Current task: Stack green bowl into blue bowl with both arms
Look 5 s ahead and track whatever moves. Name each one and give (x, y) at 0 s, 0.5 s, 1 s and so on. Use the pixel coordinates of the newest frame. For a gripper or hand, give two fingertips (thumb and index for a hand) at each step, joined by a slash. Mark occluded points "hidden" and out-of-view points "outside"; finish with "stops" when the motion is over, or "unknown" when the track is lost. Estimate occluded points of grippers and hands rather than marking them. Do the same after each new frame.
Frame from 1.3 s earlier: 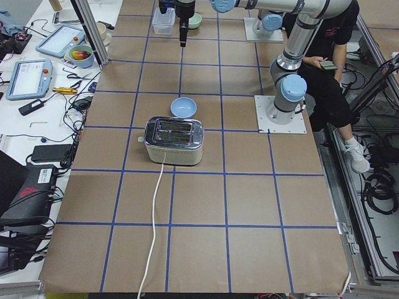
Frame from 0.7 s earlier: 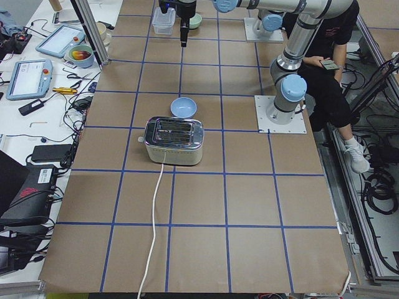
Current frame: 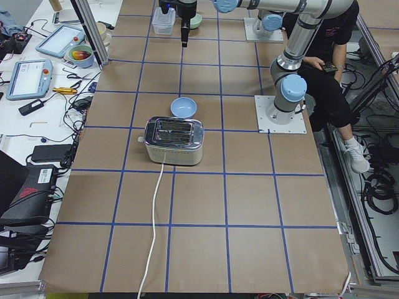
blue bowl: (183, 108) (183, 108) (183, 108) (183, 108) (181, 101) (178, 83) (184, 67) (187, 60) stops
green bowl: (192, 21) (192, 21) (192, 21) (192, 21) (192, 21) (192, 21) hidden hidden hidden hidden (186, 37)
left gripper: (185, 47)/(185, 44) (180, 66)/(180, 63) (180, 81)/(180, 77) (181, 95)/(181, 91) (180, 97)/(180, 94) (178, 78)/(178, 76) (184, 62)/(184, 60) (183, 55)/(183, 52) (178, 54)/(178, 51) (171, 57)/(171, 54) (181, 52)/(181, 49)
right gripper: outside outside outside outside outside (189, 11)/(189, 8) (190, 20)/(190, 18) (190, 23)/(190, 21) (190, 20)/(190, 18) (191, 22)/(191, 20) (188, 35)/(188, 33)
hand on the left: (324, 64)/(322, 70) (326, 61)/(321, 69) (326, 61)/(322, 69) (327, 62)/(324, 70) (325, 63)/(325, 70) (322, 64)/(325, 70) (323, 65)/(324, 70) (325, 63)/(326, 69) (328, 61)/(329, 67) stops
hand on the right: (335, 73)/(340, 85) (335, 76)/(340, 86) (335, 76)/(340, 86) (335, 75)/(340, 86) (335, 75)/(340, 86) (335, 72)/(339, 85) (333, 65)/(337, 79) (331, 61)/(334, 75) (331, 61)/(331, 73) (331, 60)/(330, 72) (331, 57)/(333, 66)

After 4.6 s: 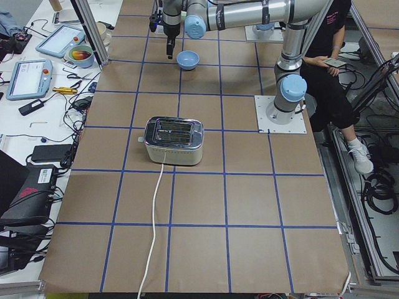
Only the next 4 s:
green bowl: hidden (186, 37) (187, 46) (188, 54) stops
left gripper: (170, 59)/(170, 55) (186, 49)/(186, 46) (189, 49)/(189, 46) (189, 50)/(189, 47) (188, 48)/(188, 45) (187, 46)/(187, 42) stops
right gripper: (192, 23)/(192, 21) (186, 39)/(186, 37) (185, 44)/(185, 41) (186, 45)/(186, 42) (185, 40)/(185, 37) (185, 34)/(185, 31) stops
hand on the left: (328, 58)/(329, 67) (330, 59)/(331, 67) (327, 59)/(328, 66) (325, 58)/(326, 65) (332, 60)/(331, 67) (340, 61)/(337, 70) (341, 61)/(339, 70) (339, 60)/(339, 70) (337, 60)/(339, 70)
hand on the right: (331, 59)/(330, 72) (330, 56)/(334, 64) outside outside outside outside outside outside (378, 7)/(390, 8)

